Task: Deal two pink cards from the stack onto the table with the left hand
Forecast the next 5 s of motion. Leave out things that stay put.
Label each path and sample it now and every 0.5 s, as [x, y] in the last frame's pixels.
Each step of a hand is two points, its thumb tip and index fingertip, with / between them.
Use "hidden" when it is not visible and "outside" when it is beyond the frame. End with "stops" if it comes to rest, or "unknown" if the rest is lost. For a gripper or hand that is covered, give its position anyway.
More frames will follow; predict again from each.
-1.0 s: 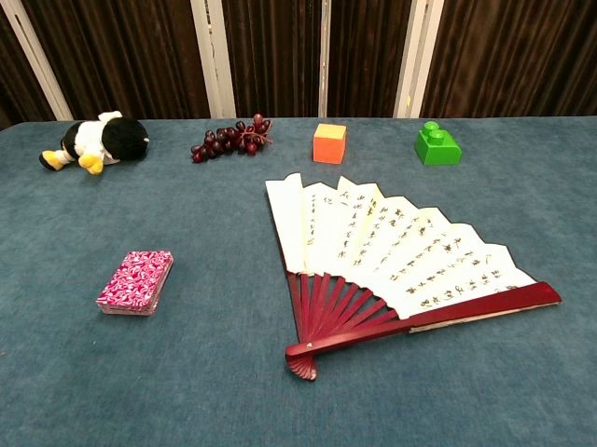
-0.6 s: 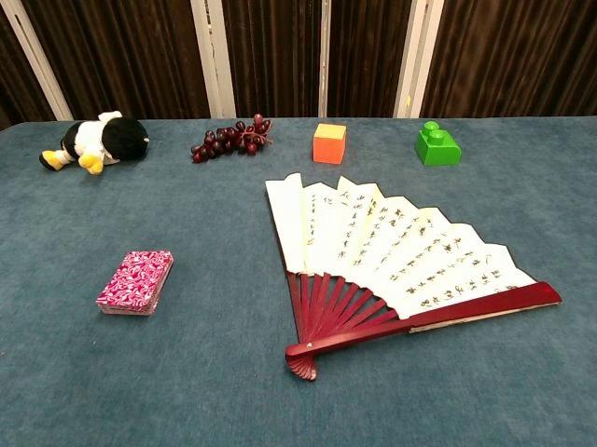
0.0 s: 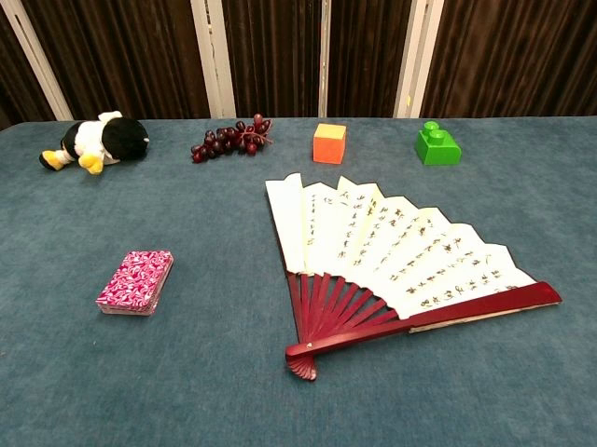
pink patterned card: [136, 279] [136, 279] [136, 279] [136, 279] [136, 279] [147, 267] [150, 232] [113, 221] [74, 228] [81, 243] [81, 243]
left robot hand: outside [0, 228]/[50, 152] [85, 278]/[125, 209] [104, 301]/[144, 233] [118, 312]/[153, 249] [133, 299]/[164, 238] [138, 262]/[163, 206] [101, 251]/[125, 197] [61, 258]/[86, 203] [69, 264]/[104, 190] [112, 300]/[155, 227]

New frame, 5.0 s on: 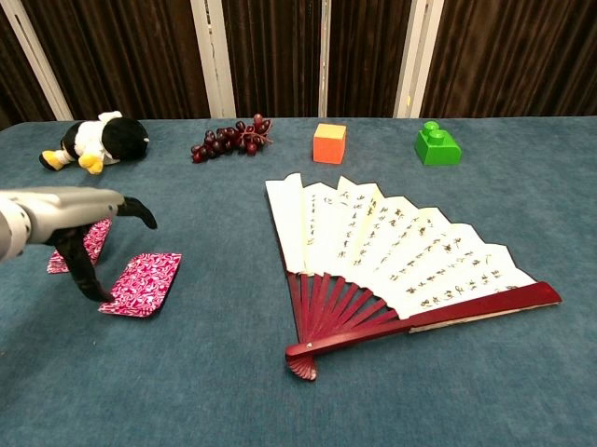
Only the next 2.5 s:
pink patterned card: [142, 284] [142, 284] [153, 279] [167, 267] [199, 301] [206, 309]
left robot hand: [112, 300]/[155, 227] [122, 318]/[164, 250] [136, 311]/[167, 250] [149, 300]/[179, 237] [176, 336]/[213, 266] [168, 325]/[215, 232]

